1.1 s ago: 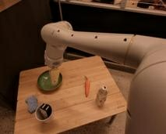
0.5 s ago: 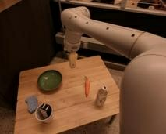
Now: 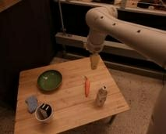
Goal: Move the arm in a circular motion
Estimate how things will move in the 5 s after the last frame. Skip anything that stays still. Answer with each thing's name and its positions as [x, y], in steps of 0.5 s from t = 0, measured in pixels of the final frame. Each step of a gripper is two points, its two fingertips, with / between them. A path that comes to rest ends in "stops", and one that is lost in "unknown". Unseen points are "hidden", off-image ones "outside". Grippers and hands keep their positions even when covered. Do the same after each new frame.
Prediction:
robot's right gripper: [91, 68]/[86, 51] [109, 77]/[105, 58] [110, 90]/[105, 69] [88, 98]/[82, 76] [62, 99]/[55, 79] [49, 90]/[42, 73] [60, 75]/[53, 60] [77, 72]/[72, 56] [97, 77]/[93, 60] [111, 90]/[107, 69] [102, 102]/[96, 79]

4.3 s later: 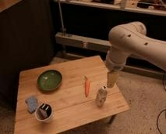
robot's right gripper: [107, 85]/[104, 65] [110, 98]/[104, 75] [87, 106]/[79, 83] [61, 108]/[52, 88] [44, 100]/[33, 83] [48, 82]/[41, 67] [66, 74]/[62, 58] [87, 74]/[85, 57] [106, 83]/[106, 63] [113, 99]/[112, 75] [96, 107]/[91, 82]

